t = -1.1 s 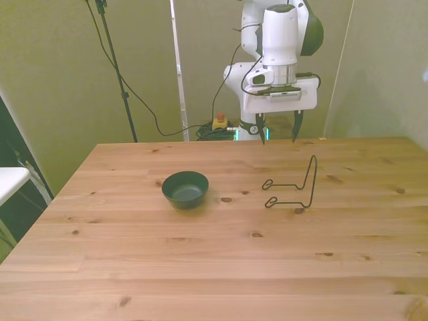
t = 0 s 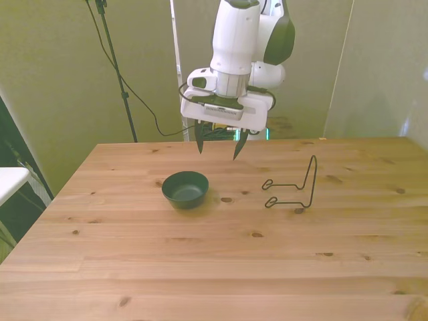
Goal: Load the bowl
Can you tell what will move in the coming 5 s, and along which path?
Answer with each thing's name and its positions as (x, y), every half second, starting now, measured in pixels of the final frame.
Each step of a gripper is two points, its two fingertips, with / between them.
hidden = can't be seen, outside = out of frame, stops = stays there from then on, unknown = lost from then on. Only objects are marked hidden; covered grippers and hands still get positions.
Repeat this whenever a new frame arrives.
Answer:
dark green bowl: (185, 190) (185, 190) (185, 190) (185, 190) (185, 190) (185, 190) (186, 190) (186, 190) (187, 191) (209, 175) (245, 126)
gripper: (202, 150)/(232, 156) (182, 159)/(213, 165) (188, 181)/(218, 186) (193, 177)/(222, 184) (191, 172)/(220, 179) (193, 185)/(222, 193) (192, 190)/(221, 198) (197, 191)/(217, 197) (207, 190)/(218, 193) (234, 175)/(235, 175) (262, 109)/(262, 109)

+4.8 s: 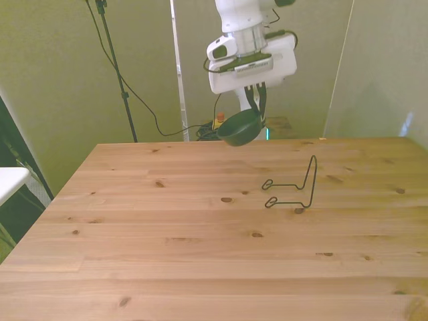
dark green bowl: (240, 128) (253, 124) (260, 134) (277, 141) (282, 153) (280, 155) (284, 159) (295, 171) (291, 178) stops
gripper: (258, 121)/(258, 121) (264, 107)/(264, 107) (266, 111)/(266, 111) (283, 119)/(283, 119) (287, 132)/(287, 132) (282, 134)/(282, 134) (290, 137)/(290, 137) (303, 150)/(303, 150) (296, 159)/(296, 159) (294, 160)/(294, 160) (292, 162)/(296, 158)

